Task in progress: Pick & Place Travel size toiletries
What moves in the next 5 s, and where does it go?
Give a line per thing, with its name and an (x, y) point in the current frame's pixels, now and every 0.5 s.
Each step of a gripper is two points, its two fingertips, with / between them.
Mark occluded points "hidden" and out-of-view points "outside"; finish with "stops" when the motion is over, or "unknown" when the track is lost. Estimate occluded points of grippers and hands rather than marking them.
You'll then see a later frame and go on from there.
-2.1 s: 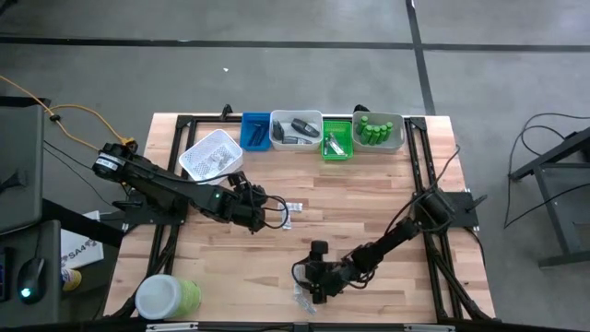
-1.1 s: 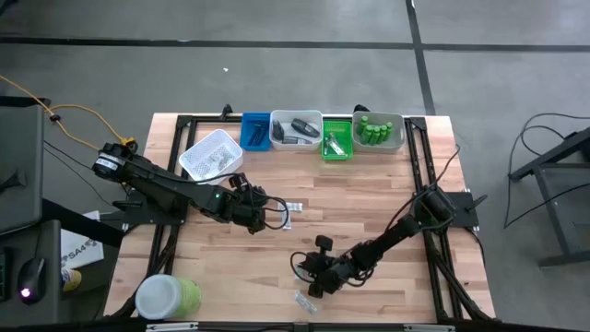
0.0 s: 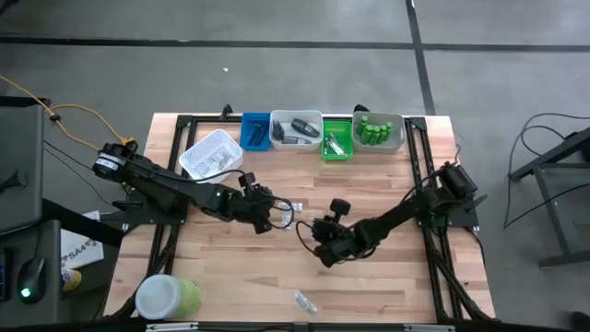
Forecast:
small clear toiletry packet: (311, 232) (302, 212) (290, 205) (285, 204) (283, 200) (281, 196) (280, 194) hidden hidden hidden hidden
robot's left gripper: (269, 192)/(273, 203) (285, 197)/(286, 207) (290, 198)/(290, 208) (292, 200)/(292, 210) (292, 203)/(292, 205) (291, 205)/(291, 205) (272, 176)/(272, 176) (222, 154)/(222, 154) (215, 156)/(219, 158) (219, 154)/(224, 158) (220, 151)/(226, 156)
robot's right gripper: (314, 220)/(315, 220) (310, 205)/(310, 205) (296, 200)/(296, 199) (291, 199)/(291, 199) (291, 199)/(291, 198) (289, 200)/(291, 196) (299, 201)/(309, 182) (301, 202)/(311, 184) (301, 202)/(311, 185) (303, 208)/(312, 191) (298, 215)/(304, 198)

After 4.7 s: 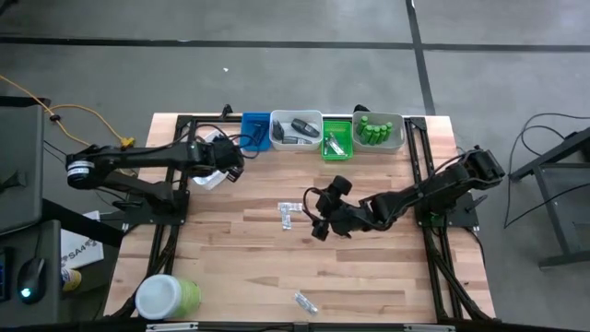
small clear toiletry packet: (290, 207) (290, 207) (290, 207) (291, 207) (293, 207) (296, 208) (303, 209) (309, 209) stops
robot's right gripper: (304, 209)/(312, 192) (293, 208)/(302, 194) (287, 210)/(297, 201) (286, 216)/(296, 207) (291, 215)/(303, 207) (295, 216)/(307, 208) (304, 216)/(316, 207) (307, 216)/(319, 207) (307, 208)/(320, 200) stops

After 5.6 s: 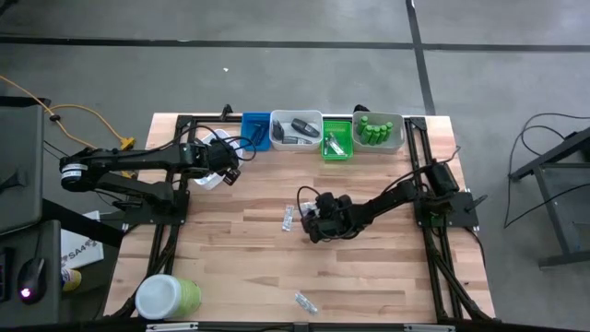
small clear toiletry packet: (312, 208) (312, 207) (312, 205) (309, 202) (303, 197) (297, 192) (292, 189) (284, 188) (282, 187) (279, 185) (277, 184)
robot's left gripper: (220, 155)/(225, 160) (220, 155)/(225, 160) (220, 155)/(225, 160) (221, 158)/(226, 162) (240, 160)/(244, 165) (270, 182)/(271, 188) (278, 184)/(279, 195) (278, 183)/(280, 196) (279, 188)/(280, 191) (279, 190)/(279, 190) (260, 178)/(260, 178)
robot's right gripper: (310, 209)/(322, 204) (317, 209)/(322, 206) (317, 208)/(321, 206) (319, 208)/(319, 207) (314, 196)/(314, 196) (295, 184)/(296, 184) (293, 183)/(293, 183) (288, 183)/(288, 183) (288, 183)/(288, 183) (287, 186)/(288, 184) (294, 190)/(302, 176)

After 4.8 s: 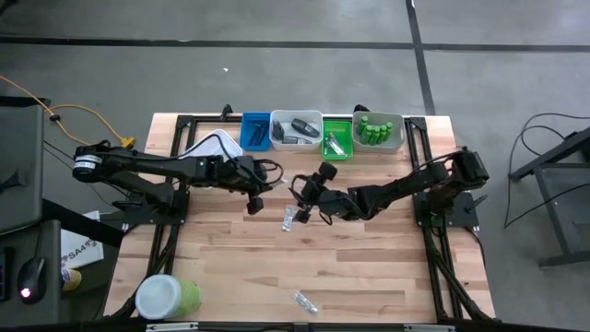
small clear toiletry packet: (277, 184) hidden hidden hidden hidden hidden hidden hidden hidden hidden (224, 160)
small clear toiletry packet: (288, 219) (288, 219) (288, 219) (288, 219) (288, 219) (288, 219) (288, 218) (289, 215) (288, 211) (284, 201) (277, 195)
robot's left gripper: (273, 188)/(273, 188) (231, 162)/(231, 162) (213, 162)/(214, 163) (211, 160)/(217, 165) (215, 155)/(221, 160) (220, 161)/(225, 167) (220, 161)/(225, 167) (220, 161)/(225, 167) (225, 164)/(230, 170) (261, 185)/(263, 192) (270, 187)/(271, 200)
robot's right gripper: (289, 188)/(294, 178) (295, 195)/(304, 179) (296, 196)/(304, 181) (297, 210)/(303, 194) (290, 218)/(296, 204) (288, 217)/(292, 204) (287, 218)/(292, 204) (289, 211)/(291, 207) (290, 209)/(290, 209) (285, 196)/(285, 196) (278, 189)/(278, 188)

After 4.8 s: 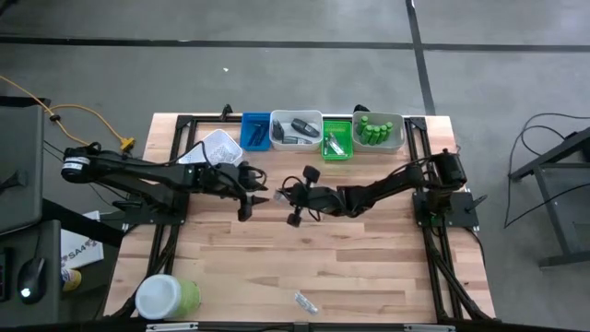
small clear toiletry packet: (279, 196) (275, 194) (275, 193) hidden hidden hidden hidden hidden (216, 163) stops
robot's left gripper: (268, 189)/(269, 199) (275, 185)/(277, 199) (275, 190)/(276, 195) (274, 192)/(274, 192) (235, 164)/(235, 164) (213, 161)/(213, 162) (209, 159)/(216, 163) (222, 171)/(228, 177) (227, 180)/(233, 188) stops
robot's right gripper: (280, 192)/(280, 191) (276, 188)/(276, 188) (276, 188)/(276, 188) (275, 194)/(277, 189) (294, 206)/(303, 188) (304, 231)/(312, 212) (314, 250)/(320, 231) (326, 286)/(325, 264) (316, 305)/(312, 284) (313, 306)/(308, 285) (311, 314)/(305, 292)

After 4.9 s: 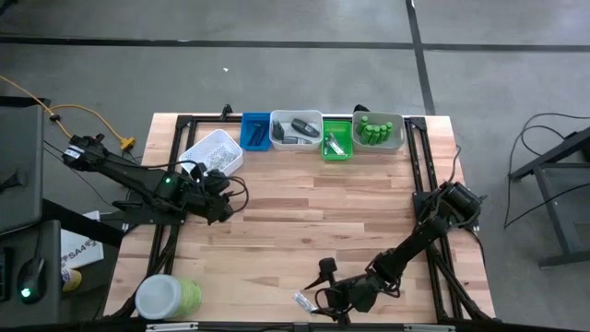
small clear toiletry packet: (306, 302) (306, 302) (306, 302) (302, 302) (305, 303) (301, 279) (294, 265) (296, 262) (316, 251) (326, 245) hidden
robot's left gripper: (228, 183)/(233, 191) (228, 187)/(233, 195) (229, 189)/(234, 197) (229, 190)/(234, 198) (229, 192)/(233, 201) stops
robot's right gripper: (311, 311)/(306, 289) (311, 320)/(304, 300) (315, 314)/(308, 295) (310, 312)/(304, 293) (312, 310)/(304, 291) (309, 280)/(306, 262) (305, 264)/(299, 248) (303, 264)/(296, 249) (326, 251)/(319, 235) (346, 247)/(337, 232) (342, 254)/(337, 238)

